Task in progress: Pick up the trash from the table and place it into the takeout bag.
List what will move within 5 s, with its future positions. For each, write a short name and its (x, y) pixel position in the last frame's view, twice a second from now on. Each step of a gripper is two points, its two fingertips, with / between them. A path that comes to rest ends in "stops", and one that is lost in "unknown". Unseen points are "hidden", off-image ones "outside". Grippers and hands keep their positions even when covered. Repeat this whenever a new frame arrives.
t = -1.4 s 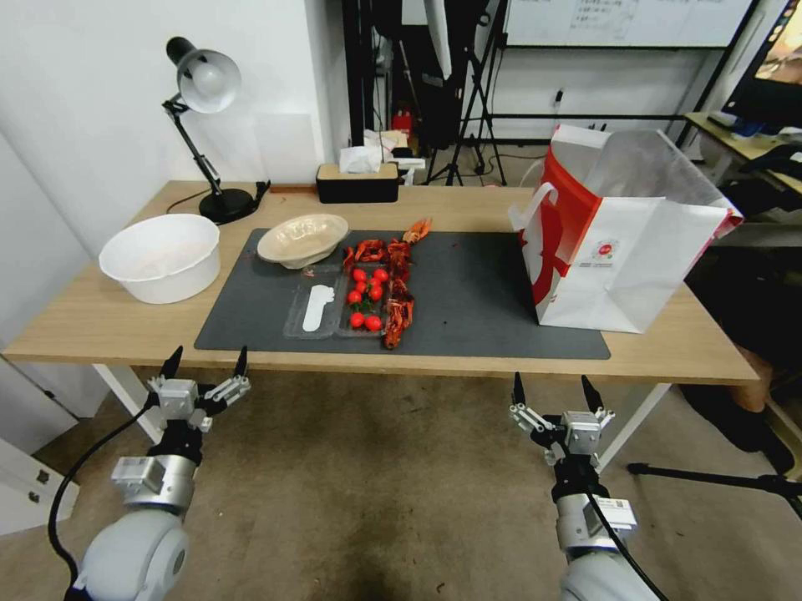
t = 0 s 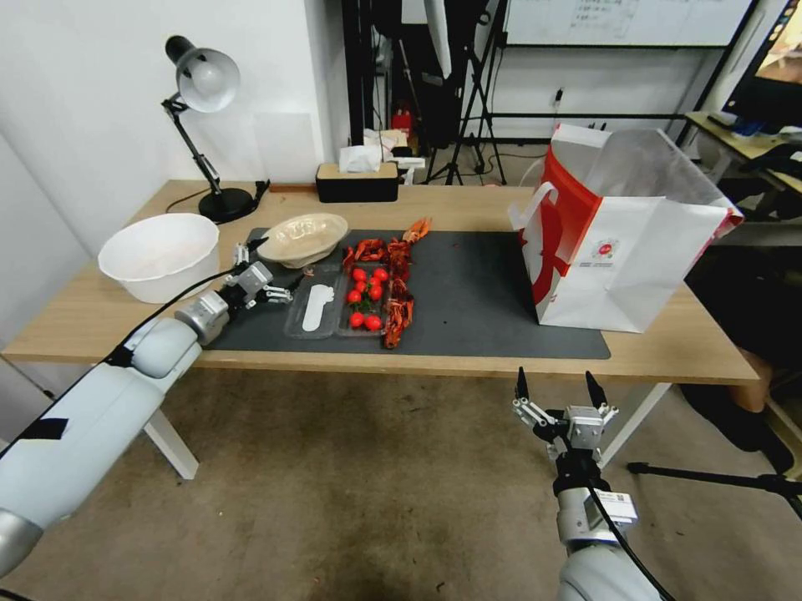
beige paper bowl: (302, 239) (302, 239) (301, 236) (298, 226) (395, 166) (511, 105) (606, 91) (628, 116) hidden hidden hidden
robot's left gripper: (269, 239)/(303, 275) (273, 236)/(302, 268) (286, 243)/(298, 258) (301, 245)/(301, 245) (350, 188)/(350, 188) (487, 127)/(487, 127) (616, 93)/(616, 93) (634, 122)/(635, 122) (638, 137)/(650, 139) (597, 88)/(650, 95) (426, 65)/(484, 79)

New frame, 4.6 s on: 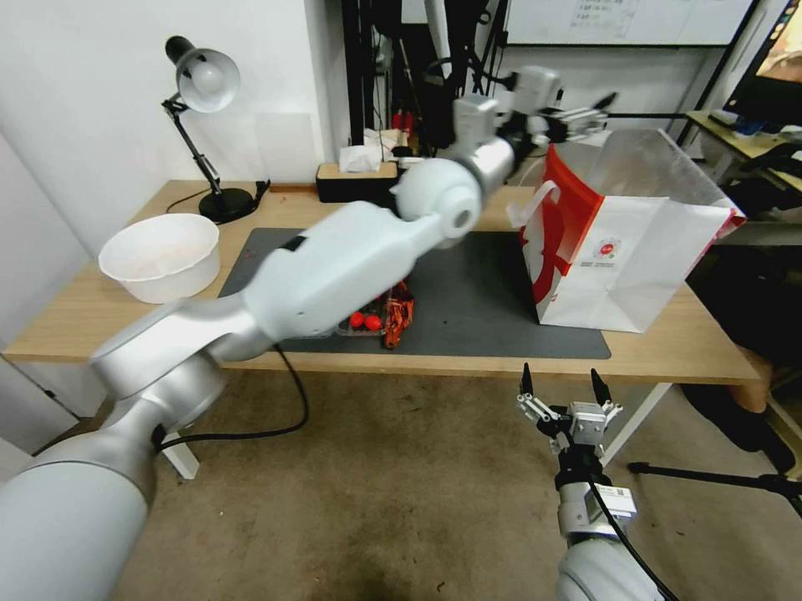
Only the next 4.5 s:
robot's left gripper: (569, 82)/(626, 92) (396, 79)/(452, 93) (282, 140)/(337, 156) (233, 203)/(291, 218) (197, 254)/(257, 261) (197, 308)/(257, 314) (192, 336)/(253, 343) (189, 347)/(249, 353) (192, 355)/(251, 361) (193, 360)/(251, 365)

